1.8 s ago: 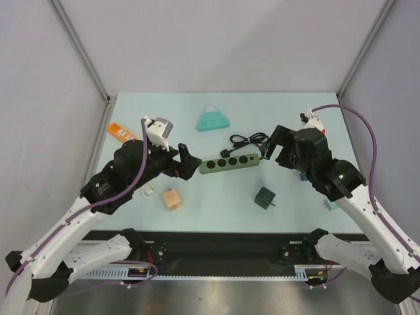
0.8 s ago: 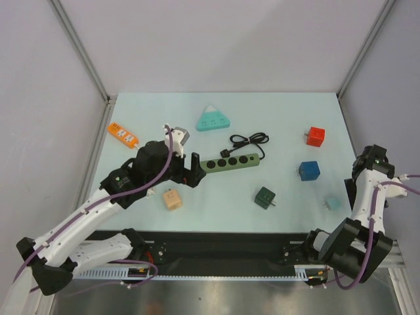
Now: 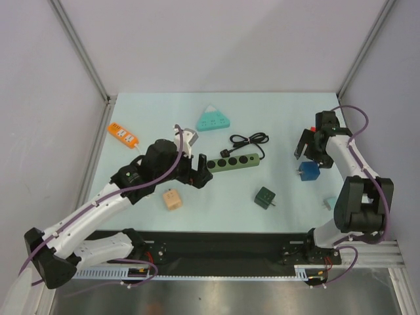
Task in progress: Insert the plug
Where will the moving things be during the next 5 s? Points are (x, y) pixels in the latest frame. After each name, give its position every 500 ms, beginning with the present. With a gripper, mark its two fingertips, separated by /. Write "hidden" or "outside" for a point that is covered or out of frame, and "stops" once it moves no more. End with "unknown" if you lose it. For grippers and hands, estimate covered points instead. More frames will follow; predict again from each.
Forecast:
blue cube adapter: (309, 171) (309, 171) (309, 171) (309, 171) (301, 169) (262, 148) (242, 146) (233, 148) (233, 151) (232, 164) (229, 176)
robot's left gripper: (192, 166)/(212, 175) (196, 171)/(214, 180) (201, 175)/(218, 183) (204, 178)/(220, 186) (208, 172)/(222, 177) (214, 148)/(227, 153) (216, 144)/(229, 150) (221, 150)/(232, 153) (226, 155)/(233, 157) (227, 159)/(230, 166) (226, 171)/(222, 183)
robot's right gripper: (299, 158)/(320, 166) (302, 163)/(322, 168) (300, 165)/(319, 169) (301, 168)/(322, 171) (302, 168)/(314, 170) (251, 150)/(265, 144) (236, 161)/(250, 154) (227, 158)/(243, 151) (228, 163)/(243, 156) (232, 178)/(248, 164) (231, 187)/(238, 171)

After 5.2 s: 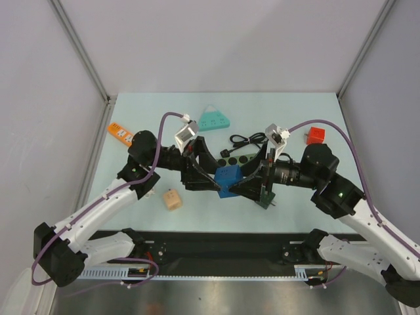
blue cube adapter: (228, 181) (228, 181) (231, 170) (242, 142) (245, 150) (247, 155) stops
robot's left gripper: (227, 175)/(222, 187) (227, 175)/(222, 187) (218, 161)/(220, 175) (175, 156)/(191, 155) (167, 156)/(184, 155) stops
robot's right gripper: (229, 187)/(233, 172) (225, 191)/(229, 177) (225, 179)/(233, 170) (236, 146)/(251, 146) (241, 152)/(256, 151) (240, 158)/(254, 157) (239, 157)/(253, 156) (239, 157)/(253, 156) (239, 157)/(253, 156) stops

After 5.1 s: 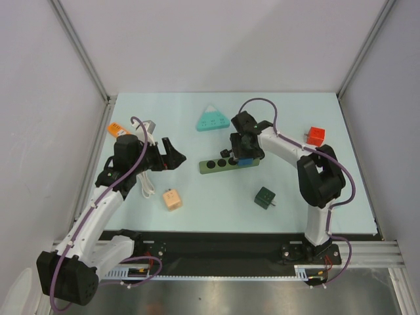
small teal plug: (332, 203) hidden hidden hidden hidden hidden (332, 203) (332, 203) (332, 202) (327, 188) (318, 173)
robot's left gripper: (167, 158)/(185, 157) (167, 158)/(185, 157) (167, 158)/(185, 157) (168, 158)/(185, 158) (168, 159)/(186, 158) (168, 161)/(186, 160) (194, 170)/(211, 177) (191, 169)/(209, 176) (190, 170)/(208, 177) (191, 171)/(209, 177) (200, 165)/(216, 169)
robot's right gripper: (238, 160)/(252, 158) (238, 139)/(255, 137) (247, 153)/(248, 153) (245, 151)/(245, 151) (246, 152)/(246, 152) (241, 144)/(253, 144) (303, 157)/(314, 167) (331, 190)/(340, 207) (329, 195)/(338, 211) (330, 195)/(336, 204) (316, 166)/(322, 175)

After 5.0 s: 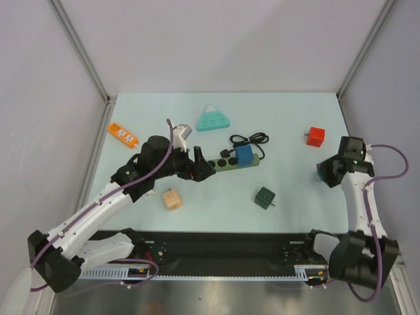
small teal plug: (323, 175) (274, 159) (250, 156) (244, 156) (240, 156) (239, 167) (239, 183) (239, 186) (238, 184) (238, 174) (230, 152)
robot's left gripper: (199, 166)/(215, 170) (218, 152)/(231, 156) (233, 157)/(245, 161) (238, 160)/(248, 163) (241, 160)/(245, 162) (241, 165)/(244, 167) (238, 187)/(238, 191) (238, 189)/(237, 193) (239, 189)/(238, 193) (232, 177)/(234, 190) (191, 164)/(205, 169)
robot's right gripper: (319, 170)/(324, 179) (260, 155)/(264, 164) (248, 149)/(250, 159) (243, 149)/(245, 158) (240, 149)/(243, 158) (243, 147)/(255, 156) (243, 169)/(249, 158) (242, 185)/(244, 173) (237, 187)/(238, 182) (236, 183)/(237, 179) (231, 148)/(234, 144)

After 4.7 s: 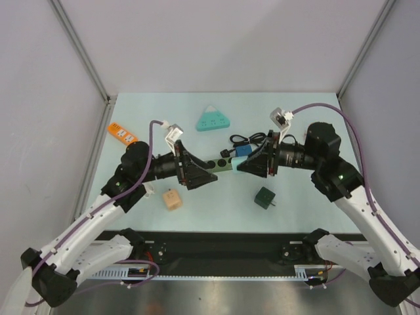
small teal plug: (240, 164) (223, 142) hidden hidden hidden hidden hidden hidden hidden hidden hidden
robot's left gripper: (209, 166)/(217, 176) (180, 163)/(197, 167) (159, 160)/(180, 161) (152, 160)/(174, 160) stops
robot's right gripper: (237, 166)/(239, 162) (222, 146)/(225, 140) (223, 157)/(224, 151) (221, 155)/(220, 149) (223, 160)/(221, 154) (223, 161)/(222, 156) (222, 162)/(221, 156) (221, 164)/(219, 158) (220, 164)/(219, 158) (219, 164)/(219, 158) (222, 176)/(222, 157)

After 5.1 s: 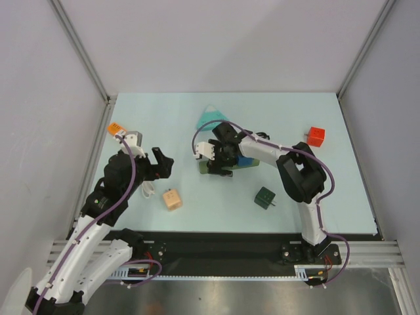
robot's left gripper: (149, 160)/(171, 159) (149, 161)/(171, 160) (150, 161)/(172, 160) (149, 161)/(171, 160) (149, 161)/(171, 160) (149, 161)/(171, 160) (149, 161)/(171, 160) (150, 161)/(172, 160) (157, 175)/(178, 173) (162, 196)/(181, 191) (168, 203)/(180, 198)
robot's right gripper: (222, 175)/(222, 155) (217, 157)/(221, 135) (219, 145)/(219, 145) (226, 168)/(226, 168) (219, 149)/(219, 149) (222, 155)/(222, 155) (221, 150)/(221, 150) (222, 149)/(222, 149) (224, 136)/(247, 128) (237, 144)/(255, 143) (243, 140)/(261, 139)

